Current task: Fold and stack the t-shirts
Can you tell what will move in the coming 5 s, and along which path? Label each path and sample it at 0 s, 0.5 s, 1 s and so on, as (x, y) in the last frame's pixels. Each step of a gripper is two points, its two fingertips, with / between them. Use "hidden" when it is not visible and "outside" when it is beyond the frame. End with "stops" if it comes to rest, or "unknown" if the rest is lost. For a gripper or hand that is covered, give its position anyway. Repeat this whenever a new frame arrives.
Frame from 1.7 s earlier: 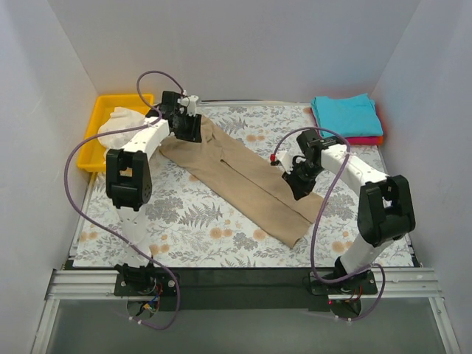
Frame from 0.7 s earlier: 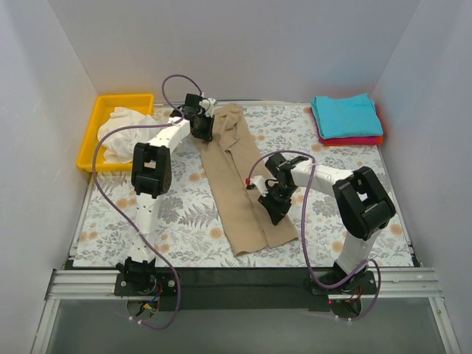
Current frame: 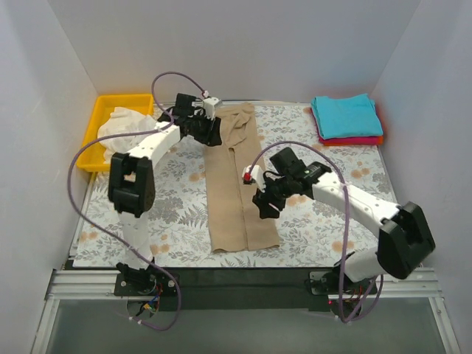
tan t-shirt: (237, 179) (236, 178) (235, 178) (235, 178) (235, 178) (234, 180) (234, 181) (233, 173) (233, 169) (232, 161) (232, 157)
robot's left gripper: (215, 139)/(222, 143) (215, 222)/(216, 238) (230, 238)/(229, 251) (228, 242)/(227, 253) (229, 244)/(228, 253) (229, 247)/(229, 250) (226, 248)/(226, 251) (223, 230)/(223, 232) (220, 209)/(221, 211) (217, 177)/(217, 179) (214, 164)/(214, 166)
robot's right gripper: (261, 216)/(263, 204) (275, 247)/(271, 234) (269, 251)/(264, 241) (262, 246)/(259, 239) (264, 250)/(260, 240) (259, 246)/(259, 245) (262, 244)/(262, 243) (259, 226)/(258, 225) (256, 208)/(256, 207) (251, 177)/(251, 177) (247, 163)/(247, 163)

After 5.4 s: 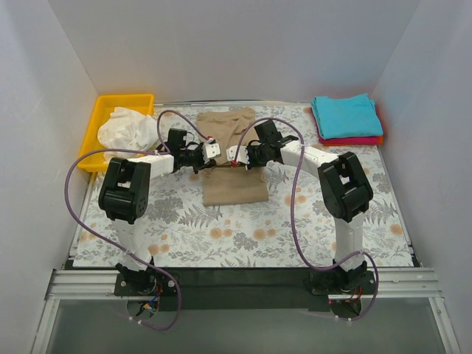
tan t-shirt: (232, 156) (232, 156) (232, 156) (232, 155) (231, 154) (231, 154) (231, 154) (228, 160) (224, 168) (223, 177) (223, 181)
robot's left gripper: (215, 163)/(216, 165) (213, 154)/(215, 163) (204, 139)/(207, 143) (210, 164)/(211, 165) (204, 153)/(207, 155) (203, 185)/(208, 199) (206, 195)/(209, 210) (208, 196)/(209, 199) (207, 213)/(207, 216) (201, 221)/(202, 224) (193, 184)/(194, 186)
robot's right gripper: (248, 162)/(247, 161) (250, 160)/(249, 150) (252, 142)/(252, 138) (251, 161)/(252, 159) (253, 163)/(256, 157) (263, 203)/(262, 193) (263, 202)/(262, 192) (260, 196)/(260, 195) (260, 209)/(260, 208) (261, 213)/(261, 213) (257, 176)/(257, 176)

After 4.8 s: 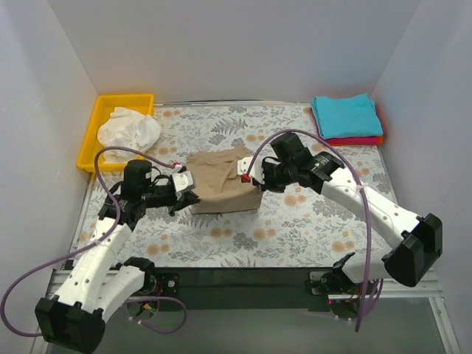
tan t-shirt: (223, 181) (223, 179) (223, 178) (221, 169) stops
robot's left gripper: (199, 198)/(200, 200) (192, 165)/(193, 167) (193, 161)/(194, 163) (191, 152)/(193, 154) (184, 126)/(192, 128) (228, 157)/(234, 167) (249, 184)/(252, 195) (250, 187)/(250, 189) (250, 170)/(251, 172) stops
robot's right gripper: (259, 186)/(259, 185) (252, 157)/(252, 157) (246, 151)/(246, 150) (243, 143)/(243, 142) (244, 132)/(247, 125) (262, 135)/(268, 131) (275, 160)/(283, 162) (271, 170)/(279, 175) (254, 165)/(262, 173) (240, 161)/(246, 169) (257, 158)/(263, 168)

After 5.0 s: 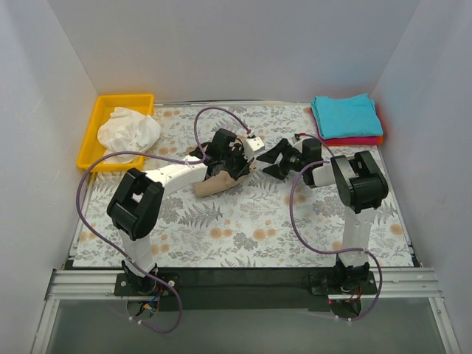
tan t-shirt: (220, 167) (220, 167) (220, 167) (235, 167) (276, 139) (305, 122) (318, 115) (323, 105) (330, 100) (339, 103) (342, 108)
robot's left gripper: (249, 172)/(250, 174) (249, 173)/(250, 174) (250, 172)/(251, 174) (247, 165)/(254, 174) (228, 149)/(241, 160) (226, 157)/(238, 167) (225, 158)/(237, 168) (225, 158)/(237, 169) (225, 161)/(237, 171) (226, 163)/(237, 173) (227, 166)/(238, 175)
robot's right gripper: (257, 158)/(263, 168) (239, 161)/(246, 172) (237, 157)/(242, 163) (249, 155)/(250, 155) (286, 126)/(287, 126) (315, 105)/(316, 105) (328, 97)/(329, 97) (332, 88)/(333, 87) (338, 83)/(339, 82) (356, 85)/(357, 84) (358, 99)/(359, 98)

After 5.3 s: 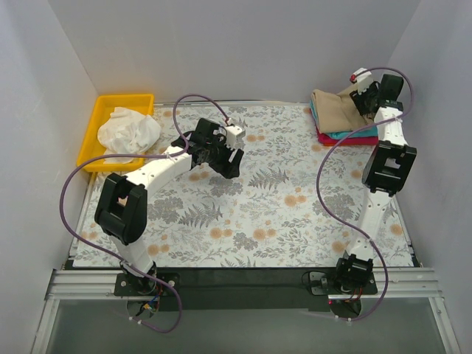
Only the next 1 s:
robot's left gripper: (228, 166)/(239, 175) (229, 164)/(241, 173) (218, 150)/(237, 157)
robot's right gripper: (358, 105)/(367, 99) (370, 90)/(385, 83) (341, 99)/(359, 94)

